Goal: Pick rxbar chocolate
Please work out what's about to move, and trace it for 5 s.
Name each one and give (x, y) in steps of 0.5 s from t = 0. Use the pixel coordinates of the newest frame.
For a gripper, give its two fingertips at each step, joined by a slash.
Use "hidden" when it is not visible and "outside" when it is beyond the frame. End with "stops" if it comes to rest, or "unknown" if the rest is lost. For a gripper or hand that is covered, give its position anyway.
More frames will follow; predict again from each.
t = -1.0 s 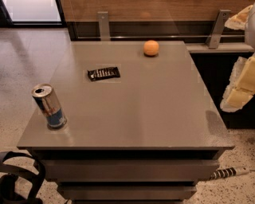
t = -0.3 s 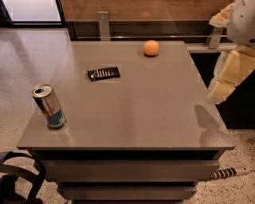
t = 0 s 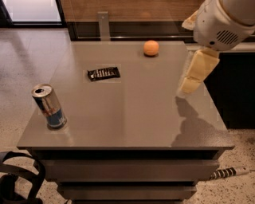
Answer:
robot gripper: (180, 95)/(183, 25) (155, 94)/(161, 30) (140, 86)/(149, 27) (132, 77)/(140, 18) (125, 71)/(129, 18) (120, 71)/(122, 25) (116, 74)/(116, 34) (117, 76)/(114, 38) (117, 78)/(110, 41) (111, 82)/(104, 47) (109, 84)/(100, 50)

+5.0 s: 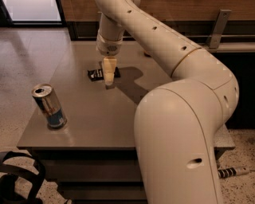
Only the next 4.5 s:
black chocolate rxbar: (104, 74) (104, 74) (104, 74) (104, 74) (104, 74) (105, 75) (104, 71) (105, 70) (109, 67) (118, 62)
robot gripper: (109, 84)/(100, 50) (110, 86)/(100, 51) (109, 87)/(98, 55) (108, 88)/(97, 59) (109, 88)/(98, 64) (107, 82)/(102, 69) (104, 75)/(102, 67) (105, 75)/(103, 66) (110, 73)/(108, 63) (118, 68)/(116, 57)

